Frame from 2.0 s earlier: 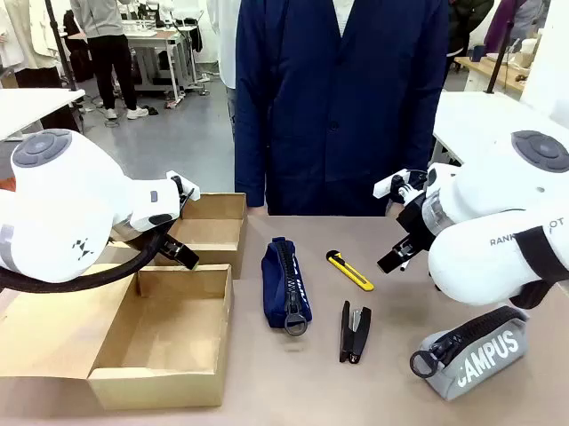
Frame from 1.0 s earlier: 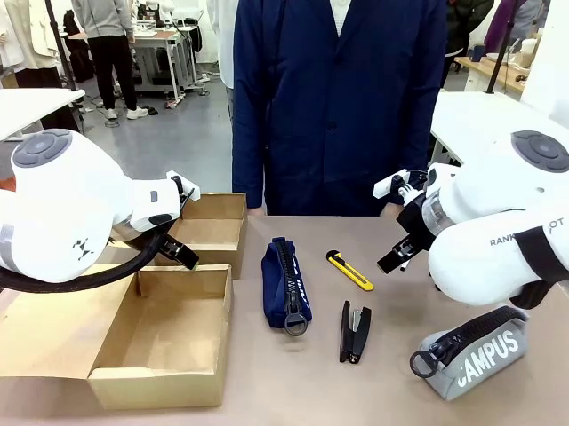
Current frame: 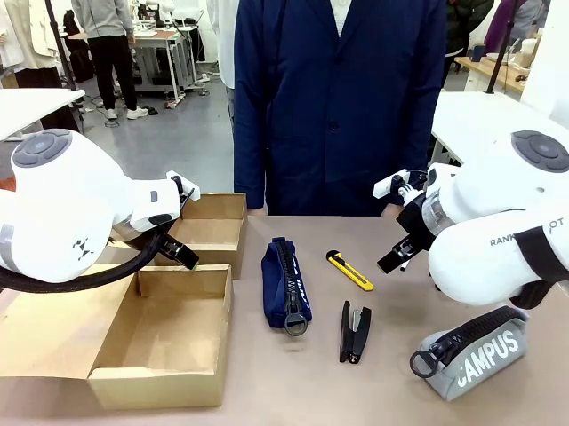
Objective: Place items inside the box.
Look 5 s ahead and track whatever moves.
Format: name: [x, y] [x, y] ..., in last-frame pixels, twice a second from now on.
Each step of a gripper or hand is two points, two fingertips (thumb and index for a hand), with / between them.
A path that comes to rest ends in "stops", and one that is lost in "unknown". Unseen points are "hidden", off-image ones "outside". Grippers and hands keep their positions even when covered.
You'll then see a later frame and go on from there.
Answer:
black stapler: [461, 277] [461, 277] [461, 277] [461, 277] [461, 277] [458, 271] [455, 263] [452, 255] [361, 201] [221, 201] [199, 229]
hand on the left: [266, 221]/[258, 231] [266, 221]/[258, 231] [266, 221]/[258, 231] [266, 221]/[258, 231] [267, 221]/[258, 231] [269, 219]/[260, 229] [273, 217]/[263, 228] [276, 215]/[265, 226] [323, 173]/[312, 201] [235, 202]/[210, 211] [210, 231]/[187, 236]
hand on the right: [381, 217]/[387, 228] [382, 217]/[387, 228] [382, 217]/[387, 228] [382, 217]/[388, 228] [379, 217]/[386, 227] [395, 225]/[406, 238] [416, 236]/[432, 252] [436, 246]/[457, 265] [362, 194]/[358, 217] [332, 180]/[325, 197] [373, 212]/[377, 223]
robot's left gripper: [195, 266]/[165, 247] [196, 237]/[163, 223] [42, 185]/[33, 198] outside outside outside stops
robot's right gripper: [410, 246]/[380, 267] [452, 227]/[414, 237] outside/[562, 187] outside outside outside outside outside outside outside [494, 276]/[465, 256]

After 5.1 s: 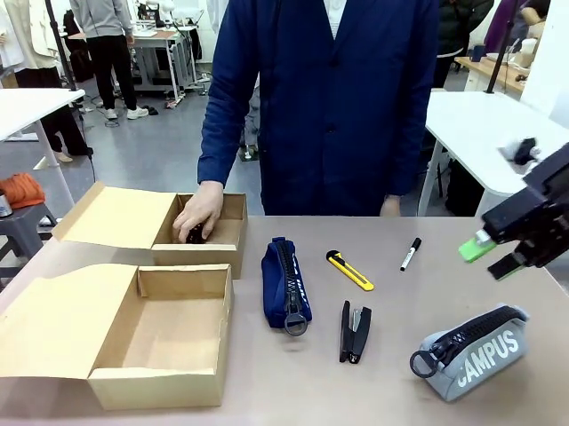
white marker with black cap: [410, 254] [410, 254] hidden [410, 254] [410, 254] [410, 254] [410, 254] [409, 254] hidden hidden [178, 231]
blue CAMPUS pencil case: [285, 285] [285, 285] [285, 285] [285, 285] [285, 285] [285, 285] [285, 285] [285, 294] [290, 329] [325, 349] [360, 369]
hand on the left: [204, 237]/[182, 241] [244, 185]/[235, 192] outside outside outside outside outside outside outside outside [189, 218]/[179, 233]
hand on the right: [381, 218]/[387, 228] [366, 217]/[372, 226] [359, 217]/[365, 226] outside outside outside [391, 235]/[405, 239] [404, 251]/[413, 262] outside outside [385, 218]/[390, 228]
robot's right gripper: [492, 276]/[463, 256] [505, 296]/[466, 283] [360, 308]/[305, 299] [327, 307]/[273, 295] [313, 295]/[263, 289] [295, 296]/[260, 293] [284, 297]/[276, 296] [288, 299]/[281, 298] [296, 343]/[292, 342] [398, 379]/[393, 377] [398, 393]/[393, 391]

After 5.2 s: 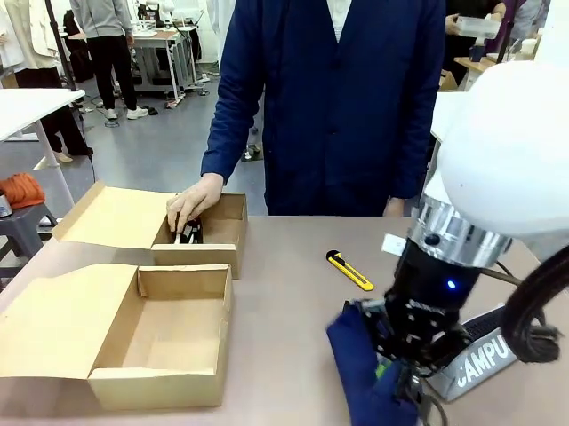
yellow utility knife: [349, 271] [349, 271] [349, 271] [349, 271] [349, 271] [349, 271] [349, 271] [349, 271] [349, 271] [346, 247] hidden
blue CAMPUS pencil case: [373, 377] [206, 298] [178, 301] [180, 312] [180, 319] [180, 327] stops
hand on the left: [189, 218]/[179, 233] outside outside outside outside outside outside outside [363, 271]/[349, 280] [354, 253]/[350, 264] outside
robot's right gripper: [391, 385]/[386, 384] [208, 293]/[204, 291] [192, 302]/[188, 300] [188, 314]/[184, 313] [177, 340]/[173, 339] [183, 344]/[172, 341] [196, 344]/[166, 338] [205, 340]/[157, 330] [204, 335]/[153, 324] stops

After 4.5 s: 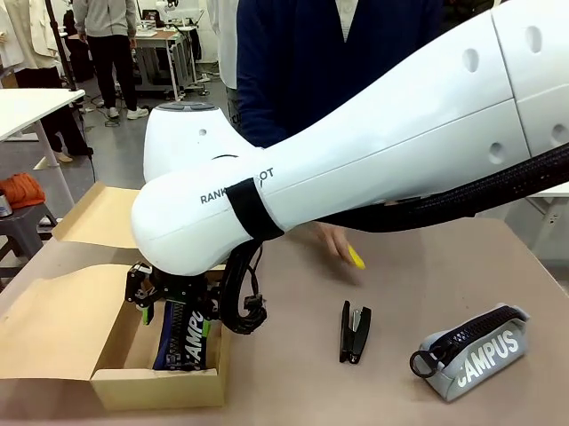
yellow utility knife: [346, 247] hidden hidden [214, 234] stops
hand on the left: [354, 253]/[350, 264] outside outside [221, 238]/[210, 236] outside outside outside outside outside outside outside
hand on the right: outside outside outside [375, 219]/[382, 228] [369, 218]/[376, 227] [363, 218]/[370, 227] [357, 217]/[364, 227] [354, 217]/[361, 227] [355, 217]/[362, 227] [355, 217]/[362, 226] [360, 210]/[365, 218]
robot's right gripper: [203, 333]/[151, 321] [204, 333]/[152, 321] [232, 324]/[176, 305] [294, 276]/[251, 223] [294, 276]/[251, 223] [294, 276]/[251, 223] [316, 277]/[283, 213] [445, 202]/[435, 141] outside outside outside

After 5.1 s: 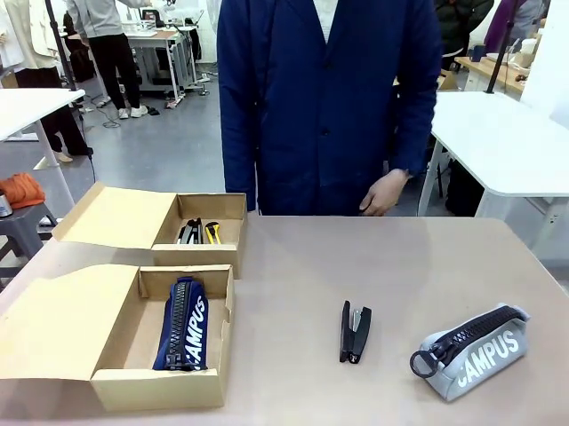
gray CAMPUS pencil case: [472, 351] [472, 351] [432, 300] [392, 248] [351, 196] [256, 190] [222, 209] [220, 220] stops
hand on the left: outside [258, 217]/[251, 227] [274, 199]/[270, 214] [291, 181]/[290, 201] [307, 163]/[310, 188] [251, 170]/[233, 178] [226, 194]/[205, 193] [229, 205]/[210, 208] [238, 204]/[217, 220] [231, 216]/[217, 226] [203, 171]/[211, 176]
hand on the right: [361, 209]/[365, 216] [428, 257]/[443, 274] [393, 228]/[401, 243] [359, 199]/[359, 213] [324, 169]/[318, 182] [344, 191]/[341, 203] [372, 211]/[378, 221] [381, 217]/[388, 226] [379, 217]/[386, 226] [377, 217]/[384, 226] outside
robot's right gripper: outside outside outside outside outside outside outside outside [493, 297]/[483, 260] [439, 330]/[397, 308] [368, 335]/[320, 312]

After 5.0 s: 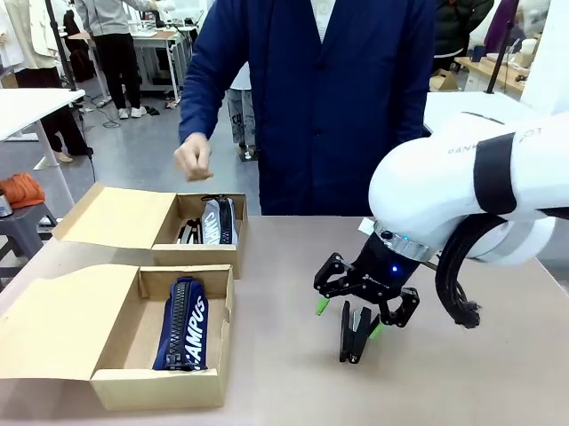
black stapler: [355, 333] [355, 333] [355, 333] [354, 333] [353, 333] [353, 332] [340, 337] [323, 316] [366, 285] [448, 252] [406, 279]
cardboard box with hinged lid: [155, 228] [155, 228] [155, 228] [155, 228] [155, 228] [155, 228] [155, 228] [155, 228] [170, 225] [194, 220] [200, 225]
hand on the left: [203, 171]/[211, 176] [240, 201]/[231, 210] outside outside outside [257, 217]/[249, 225] [236, 200]/[224, 204] [178, 179]/[175, 193] [176, 165]/[168, 184] [215, 155]/[189, 172] [234, 171]/[211, 182]
hand on the right: outside [363, 217]/[370, 226] [357, 217]/[364, 226] outside outside [346, 214]/[355, 222] [282, 192]/[287, 206] [172, 209]/[166, 235] [153, 210]/[135, 239] [196, 192]/[167, 217] [218, 211]/[203, 226]
robot's right gripper: [368, 335]/[320, 312] [389, 339]/[339, 322] [383, 349]/[337, 333] [375, 353]/[331, 335] [353, 347]/[342, 342] [363, 348]/[342, 340] [352, 352]/[328, 344] [315, 341]/[290, 334] [376, 281]/[359, 267] [458, 260]/[446, 242] [422, 286]/[407, 272]

